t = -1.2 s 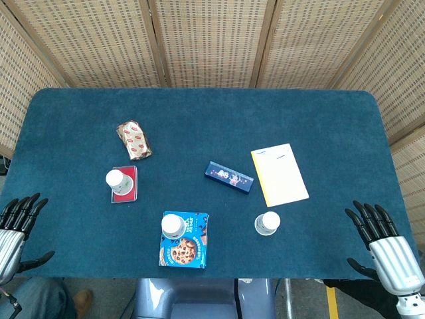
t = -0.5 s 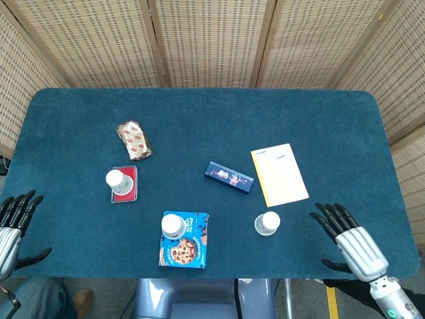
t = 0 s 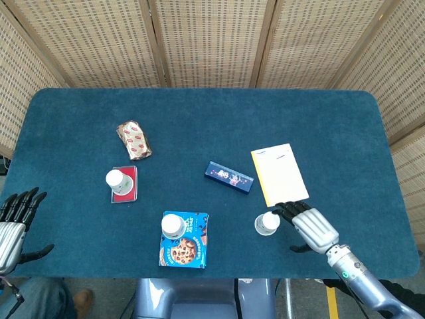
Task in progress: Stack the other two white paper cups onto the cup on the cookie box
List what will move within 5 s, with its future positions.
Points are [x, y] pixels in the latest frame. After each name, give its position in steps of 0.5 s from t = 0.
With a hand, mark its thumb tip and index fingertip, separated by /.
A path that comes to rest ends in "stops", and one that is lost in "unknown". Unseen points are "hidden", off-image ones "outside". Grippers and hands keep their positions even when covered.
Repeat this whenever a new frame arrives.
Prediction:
white paper cup: [268, 223] [267, 223] [261, 221] [244, 207] [207, 208] [177, 218] [173, 224] stops
left robot hand: [54, 245]/[46, 193] [56, 244]/[50, 192] [56, 243]/[49, 191] [54, 242]/[46, 189] [53, 240]/[45, 187] [54, 239]/[46, 186] [54, 238]/[46, 186] [54, 238]/[46, 185] [54, 238]/[46, 185] [56, 236]/[48, 184] [67, 222]/[66, 172]
right robot hand: [290, 248]/[272, 212] [276, 238]/[261, 207] [262, 226]/[255, 211] [245, 215]/[237, 199] [209, 217]/[197, 200] [179, 226]/[165, 210] [175, 229]/[161, 214] [175, 235]/[155, 214] [181, 236]/[149, 202] [198, 216]/[162, 179] [253, 196]/[224, 162]

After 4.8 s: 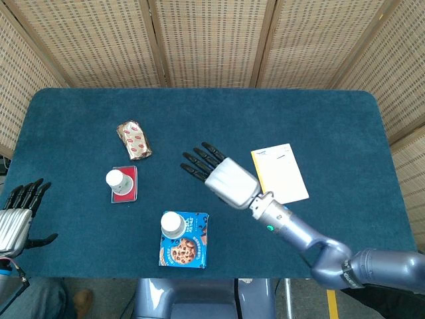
white paper cup: [119, 182] [119, 182] [119, 182] [119, 182] [116, 181] [129, 177] [161, 201] [169, 216] [172, 224] stops
left robot hand: [58, 234]/[51, 183] [80, 203]/[89, 156] [114, 197]/[135, 156] [117, 195]/[132, 157] [116, 189]/[123, 169] [127, 187]/[135, 167] [157, 211]/[171, 193] [164, 226]/[181, 208] [167, 232]/[186, 214] [163, 231]/[199, 197] [112, 207]/[122, 158]
right robot hand: [216, 195]/[181, 165] [309, 197]/[290, 157] [337, 233]/[334, 186] [341, 231]/[340, 184] [341, 230]/[341, 183] [342, 230]/[343, 182] [343, 229]/[345, 181] stops

